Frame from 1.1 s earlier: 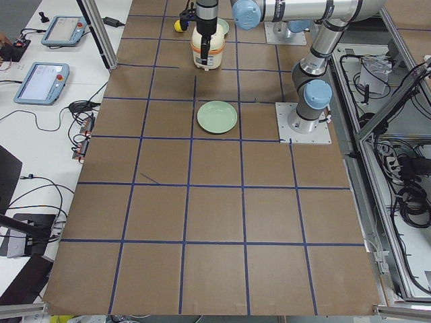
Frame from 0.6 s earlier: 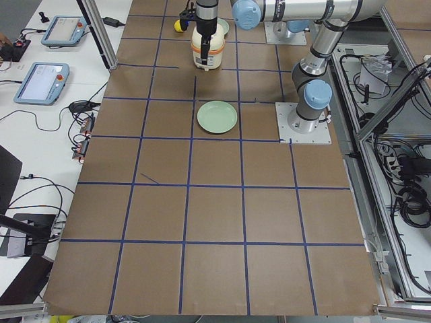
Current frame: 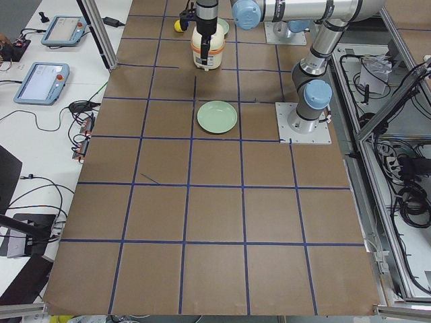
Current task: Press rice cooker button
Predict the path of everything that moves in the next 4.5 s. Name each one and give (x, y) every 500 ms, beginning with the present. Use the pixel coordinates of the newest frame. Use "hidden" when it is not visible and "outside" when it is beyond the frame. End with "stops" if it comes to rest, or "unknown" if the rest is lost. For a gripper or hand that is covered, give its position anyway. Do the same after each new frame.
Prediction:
white rice cooker lid: (208, 36) (208, 36) (208, 36) (208, 36) (208, 36) (208, 36) (208, 36) (208, 33) (208, 30) (207, 27)

